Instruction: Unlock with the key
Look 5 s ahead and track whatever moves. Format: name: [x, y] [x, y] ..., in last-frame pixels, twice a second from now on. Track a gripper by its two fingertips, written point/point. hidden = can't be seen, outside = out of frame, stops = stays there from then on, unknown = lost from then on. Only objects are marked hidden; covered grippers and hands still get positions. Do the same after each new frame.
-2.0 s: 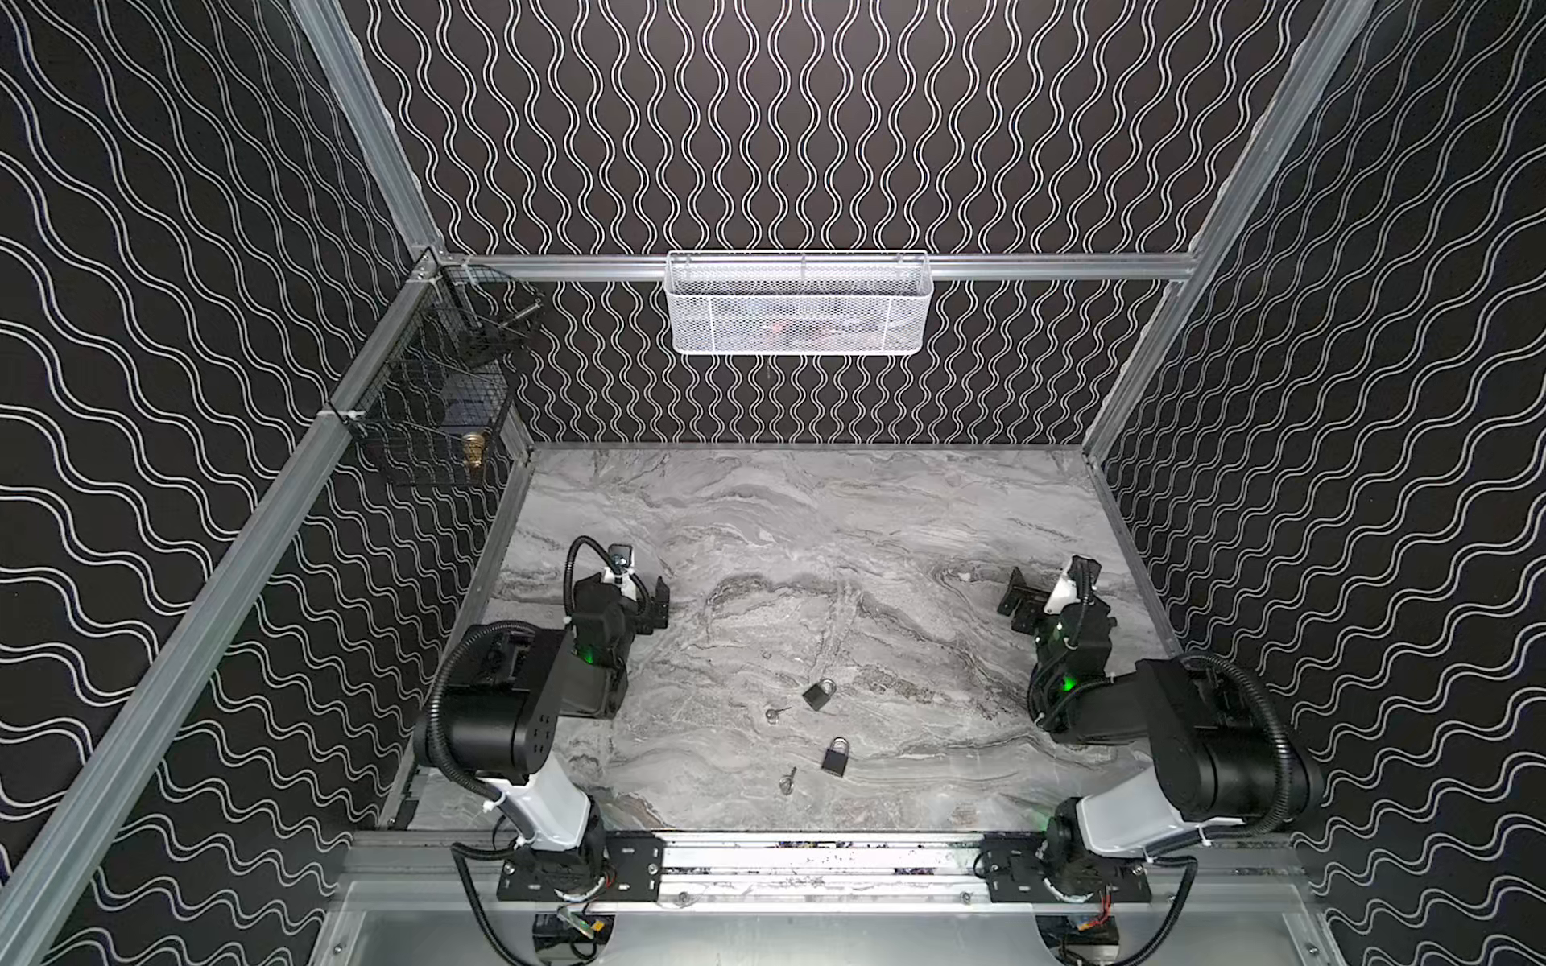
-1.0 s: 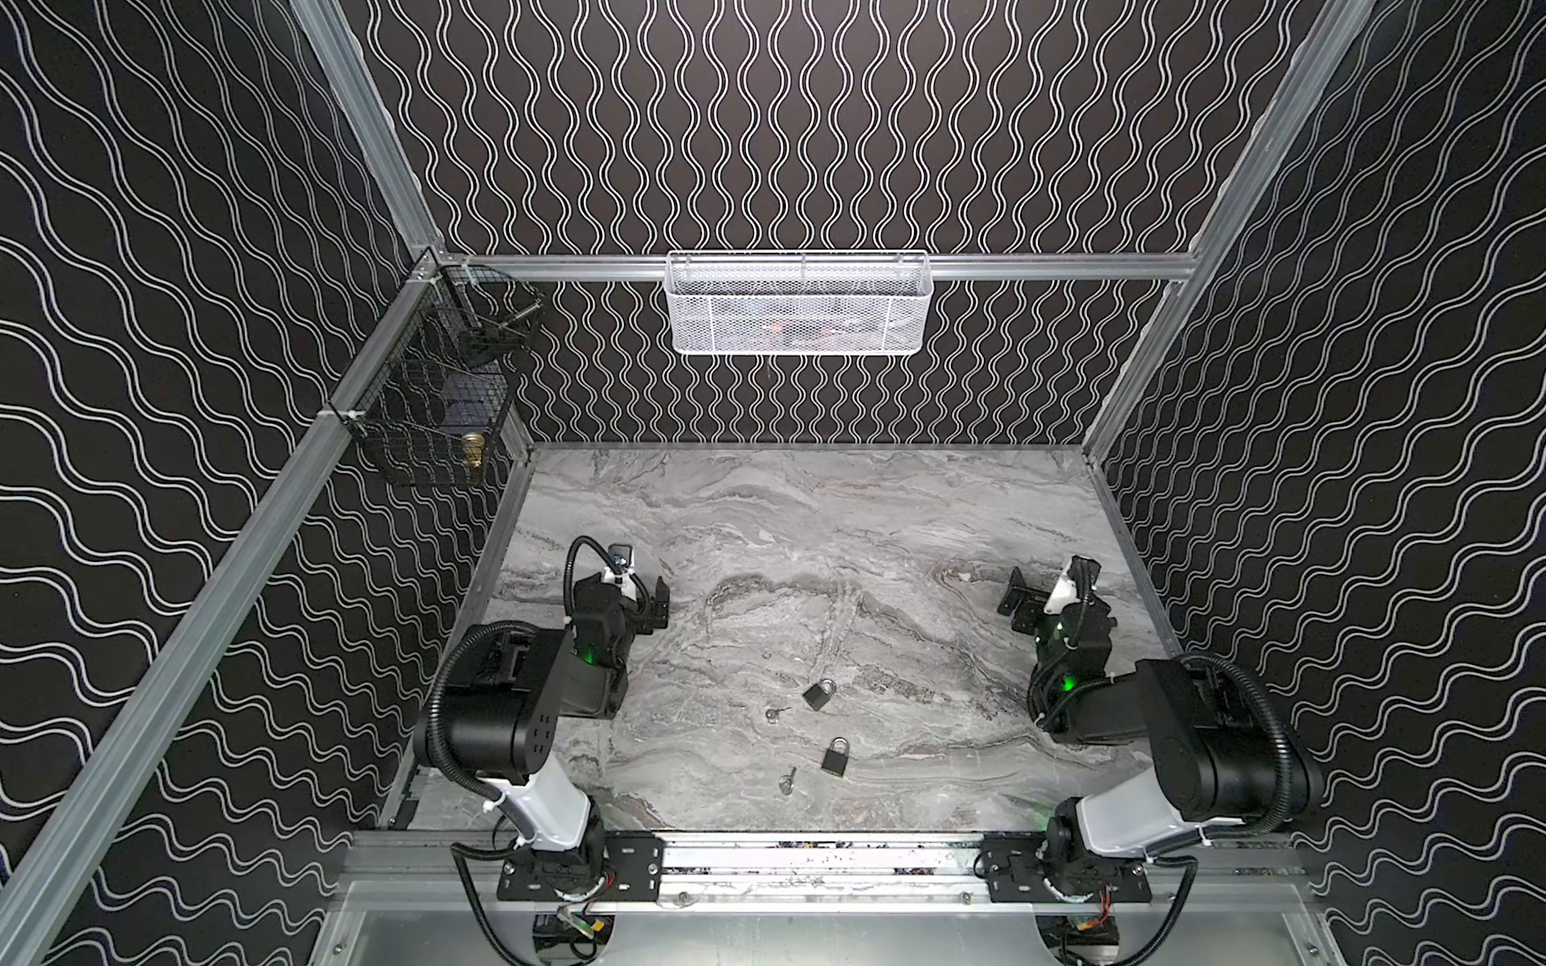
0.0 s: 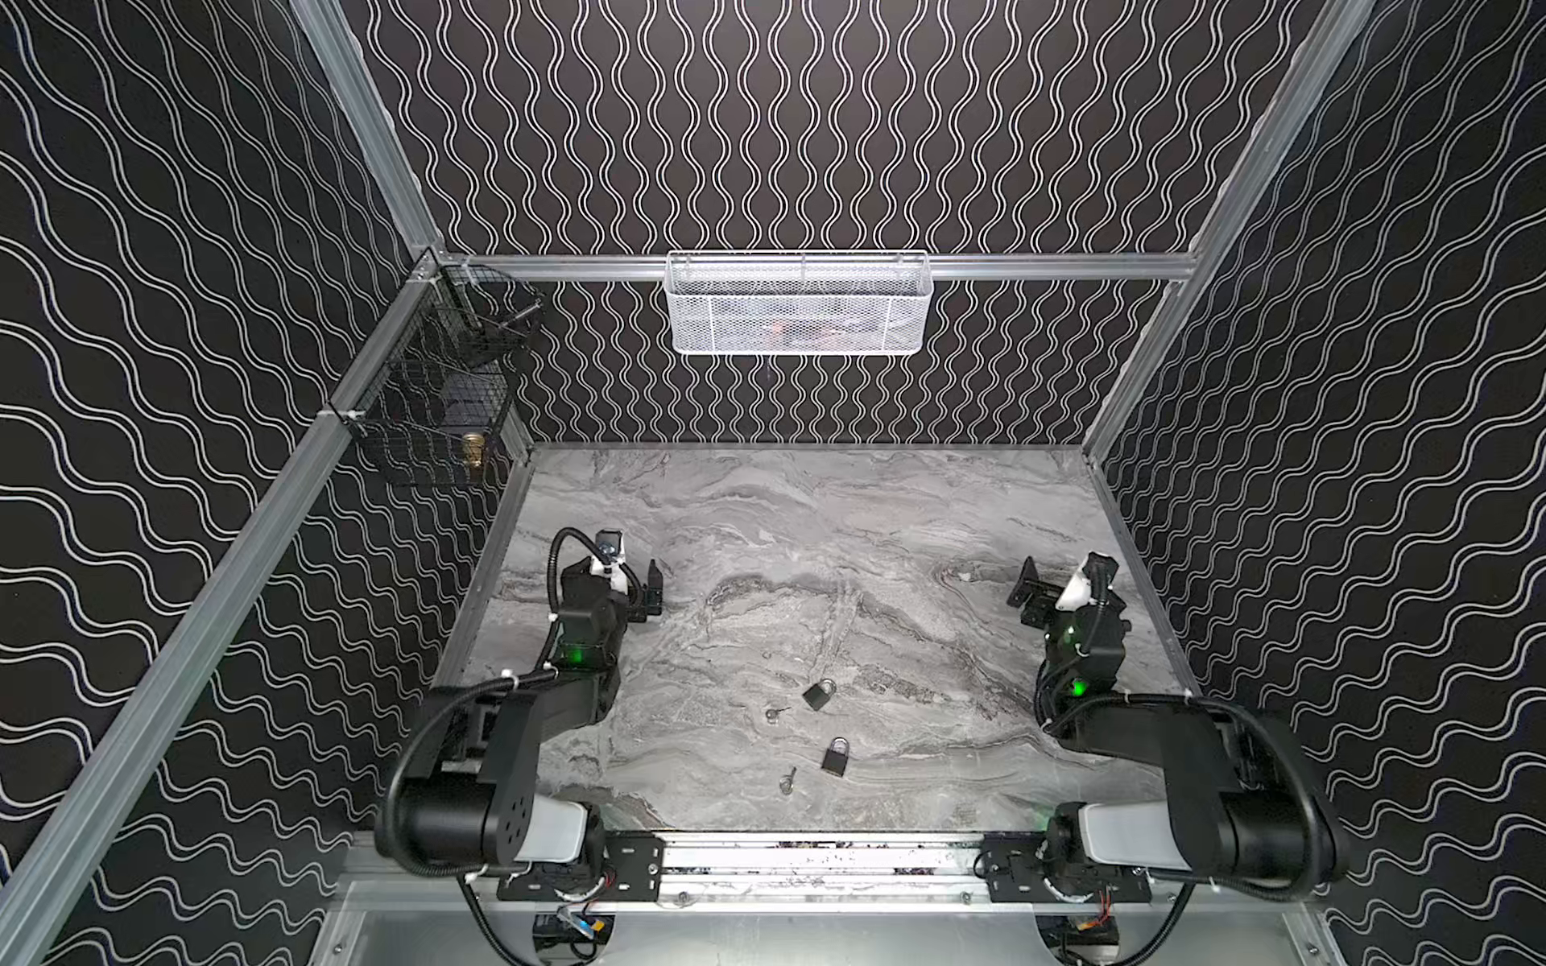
robot's left gripper: [592, 559]/[651, 563] [581, 546]/[638, 528] [605, 575]/[654, 550] [662, 612]/[716, 599] [681, 656]/[736, 647] [686, 683]/[741, 674] [676, 693]/[732, 683] stops
robot's right gripper: [1036, 556]/[1098, 572] [1044, 526]/[1096, 555] [970, 545]/[1016, 565] [844, 635]/[891, 627] [799, 741]/[831, 722] [784, 768]/[807, 756] [775, 778]/[794, 769] [774, 779]/[788, 772] [775, 781]/[786, 776] [772, 776]/[776, 775] [771, 769]/[771, 769]

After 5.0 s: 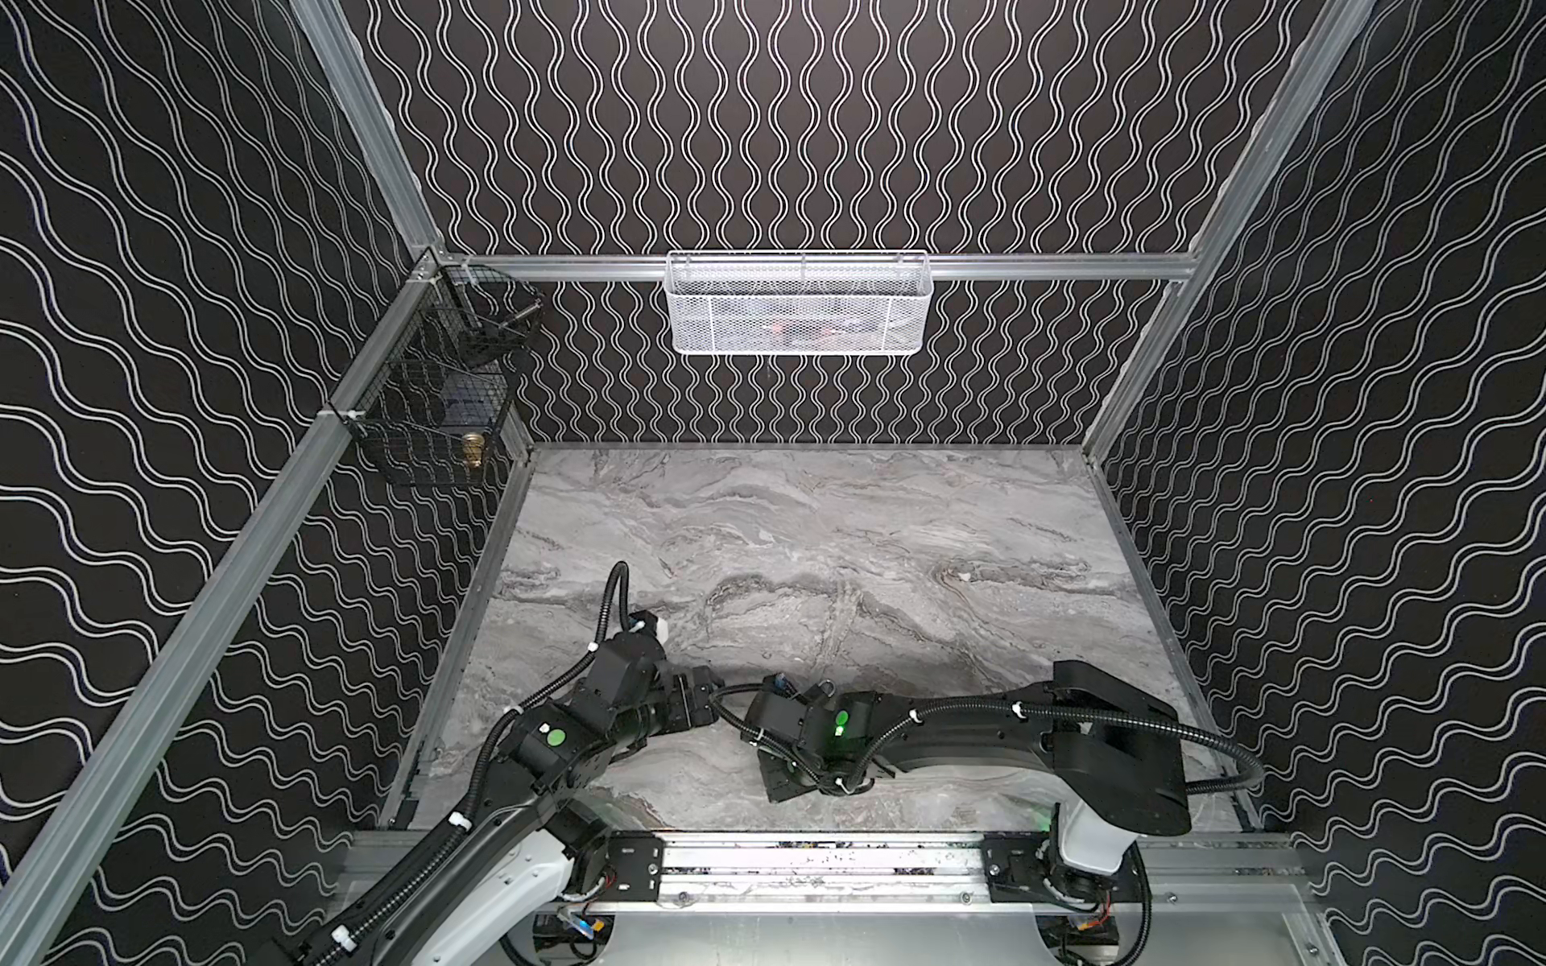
small silver key: hidden hidden hidden hidden hidden [790, 589] [789, 589] [788, 587] [789, 585] [804, 582] [826, 589]
robot's left gripper: [667, 697]/[724, 686] [680, 680]/[734, 667] [698, 645]/[747, 629] [715, 621]/[755, 593] [730, 602]/[769, 615] [755, 574]/[786, 605] [777, 576]/[794, 597] [788, 585]/[793, 592] [795, 589]/[796, 590] [808, 591]/[809, 592] [828, 595]/[828, 596]
robot's right gripper: [771, 769]/[771, 769] [784, 739]/[784, 739] [797, 677]/[797, 677] [790, 636]/[790, 636] [804, 590]/[804, 590] [802, 582]/[802, 582] [789, 587]/[789, 587] [789, 584]/[789, 584] [791, 579]/[792, 578] [807, 577]/[818, 572] [818, 593]/[830, 572]

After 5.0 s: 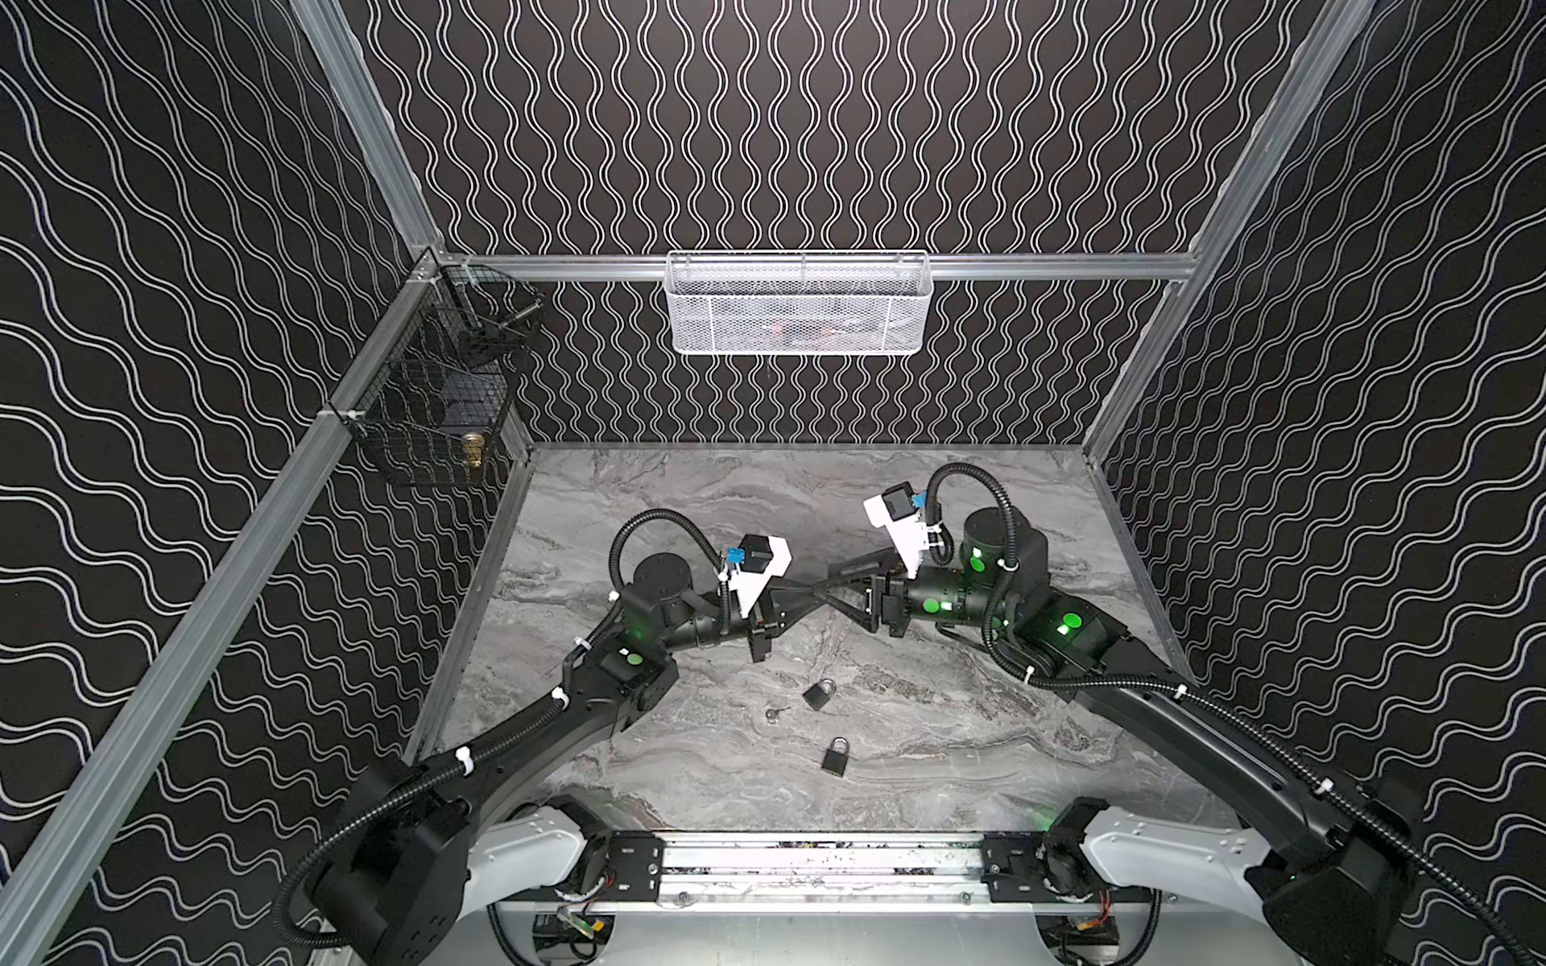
small silver key: [826, 589] [829, 589] [830, 589] [836, 583] [838, 564] [836, 532] [829, 505] [804, 504] [802, 500] [800, 501] [803, 517]
robot's left gripper: [828, 595]/[828, 596] [838, 596]/[839, 597] [843, 595]/[843, 596] [845, 595]/[846, 596] [839, 577]/[844, 594] [810, 557]/[827, 588] [781, 500]/[795, 497] [781, 509]/[790, 497] [787, 503]/[791, 496] stops
robot's right gripper: [818, 593]/[830, 572] [820, 588]/[829, 570] [827, 580]/[829, 576] [833, 577]/[833, 577] [840, 557]/[840, 557] [840, 522]/[840, 522] [834, 499]/[834, 499] [815, 493]/[815, 493] [809, 495]/[809, 495] [811, 493]/[811, 493] [831, 495]/[842, 492]

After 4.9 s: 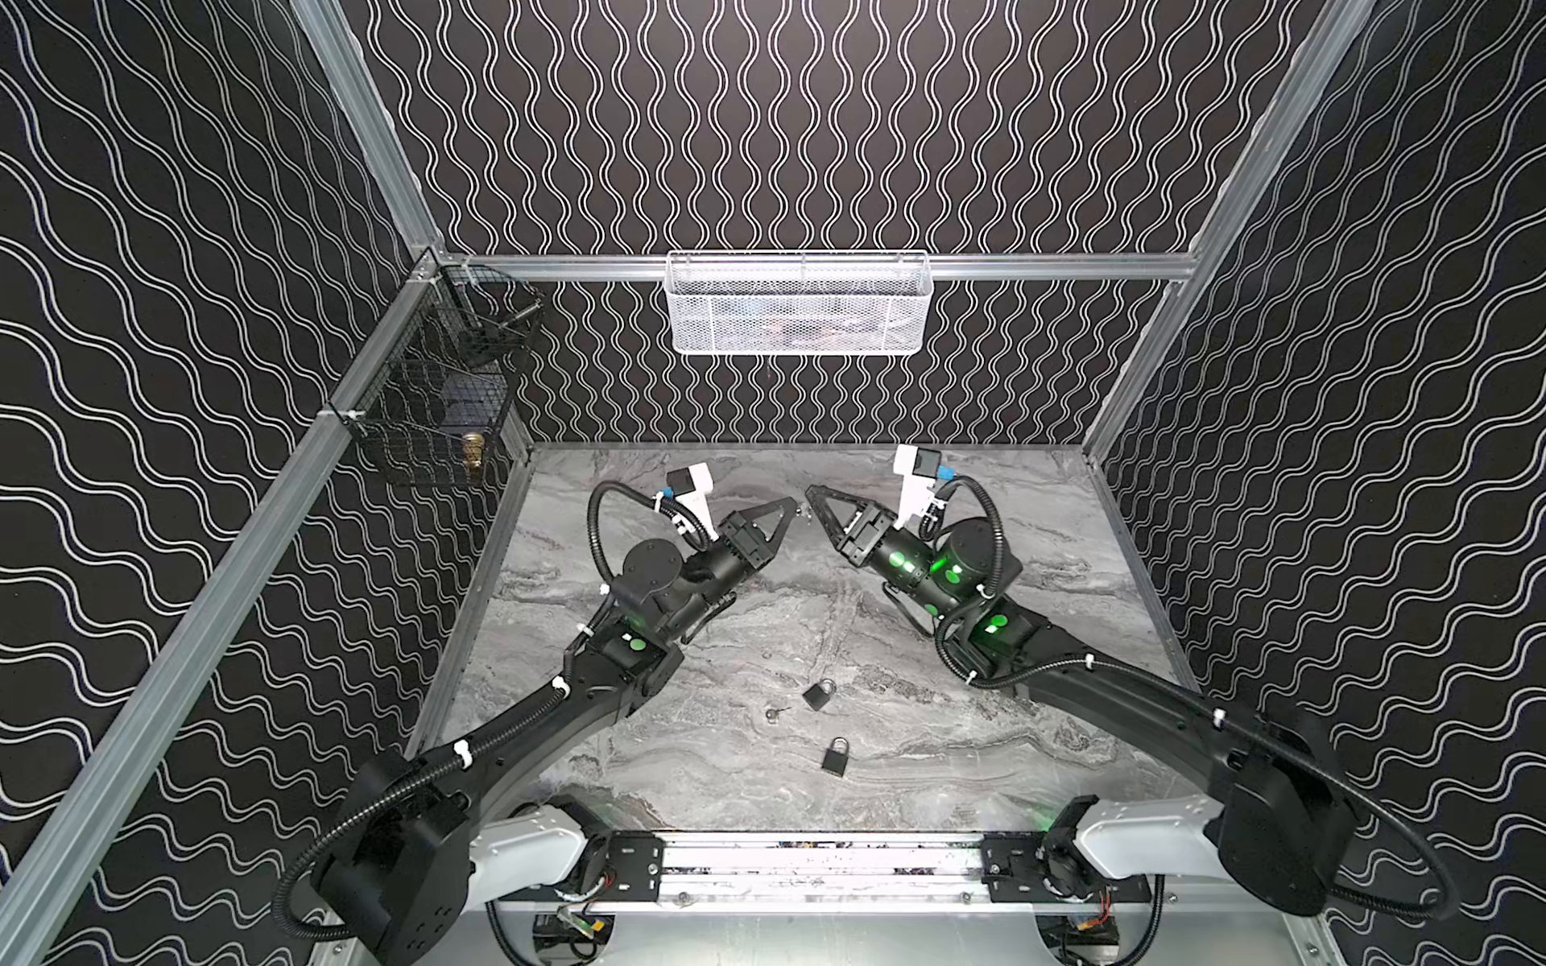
small silver key: [800, 507] [813, 543] [824, 558] [828, 560] [829, 560] [831, 561] [833, 563] [854, 593] [874, 641] hidden hidden
robot's left gripper: [792, 501]/[792, 501] [811, 528]/[811, 528] [820, 552]/[820, 552] [824, 552]/[825, 553] [828, 551]/[828, 551] [829, 550]/[830, 551] [827, 541]/[835, 547] [809, 549]/[836, 560] [812, 678]/[852, 700] [812, 736]/[851, 762] [819, 755]/[858, 776]
robot's right gripper: [817, 494]/[824, 492] [853, 549]/[868, 538] [841, 579]/[848, 564] [830, 580]/[831, 566] [827, 577]/[827, 569] [826, 575]/[826, 573] [830, 574]/[830, 573] [857, 593]/[858, 592] [880, 651]/[881, 651] [892, 662]/[892, 663] [892, 660]/[892, 661]

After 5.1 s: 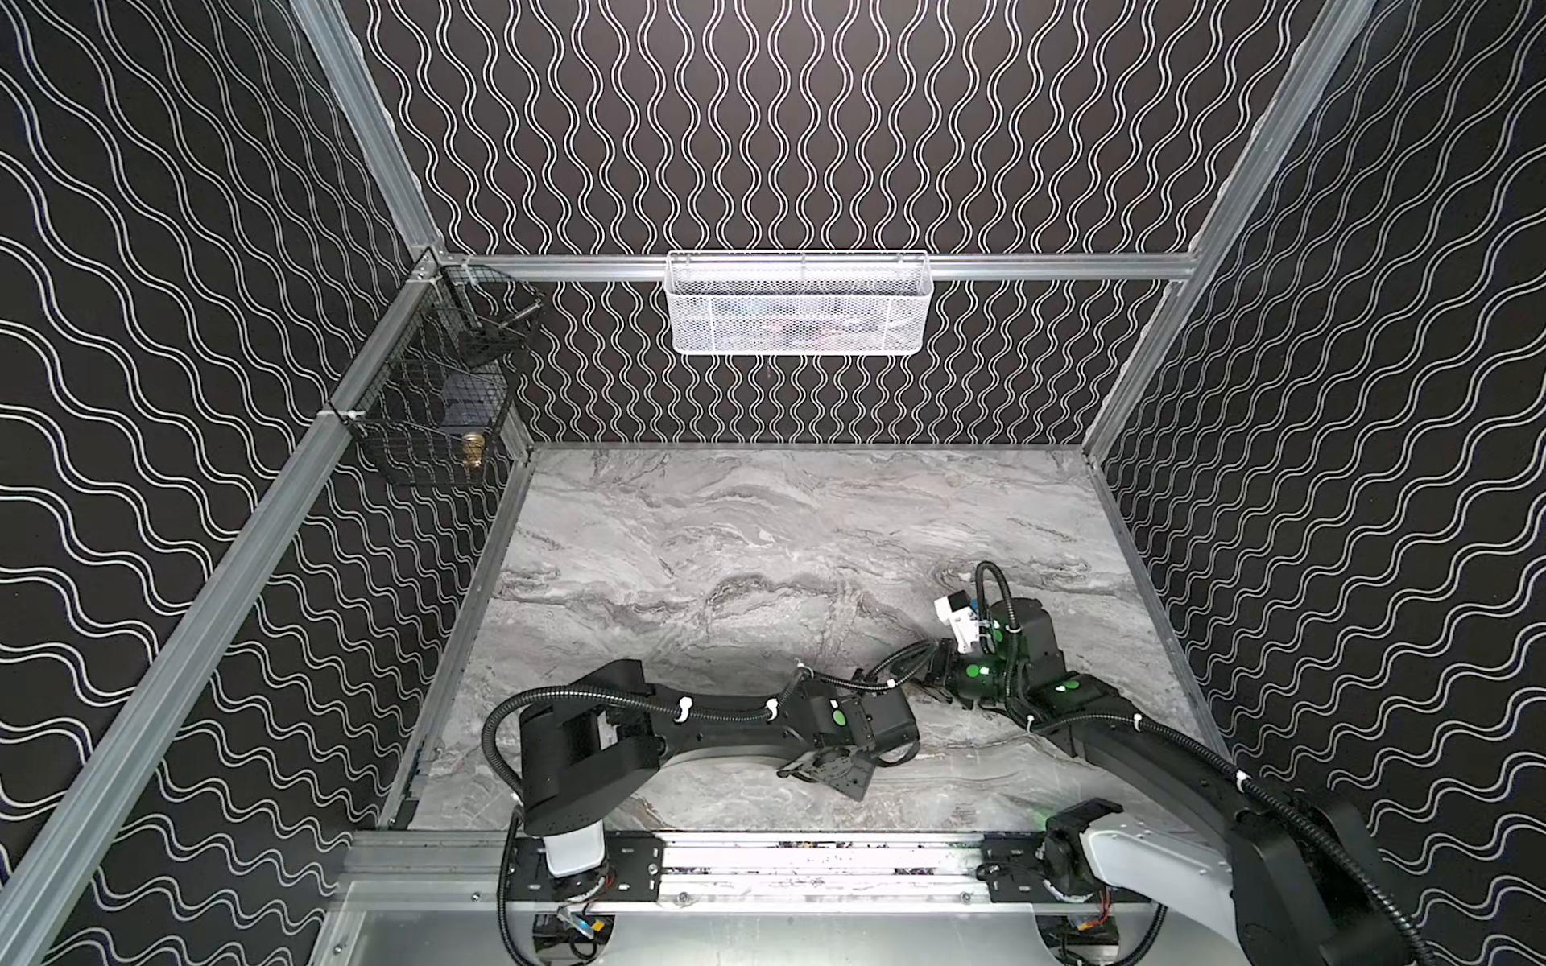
small silver key: hidden hidden hidden hidden hidden [899, 647] [860, 660] [824, 662] [802, 650] stops
robot's left gripper: [818, 755]/[856, 775] [820, 758]/[851, 772] [823, 758]/[848, 768] [824, 759]/[846, 768] [819, 761]/[839, 768] [801, 710]/[822, 713] [782, 632]/[802, 627] [784, 624]/[802, 616] stops
robot's right gripper: [893, 661]/[893, 661] [896, 663]/[897, 664] [897, 663]/[898, 663] [899, 662]/[899, 662] [900, 660]/[900, 660] [904, 648]/[905, 648] [856, 678]/[858, 679] [825, 667]/[826, 667] [803, 656]/[804, 656] stops

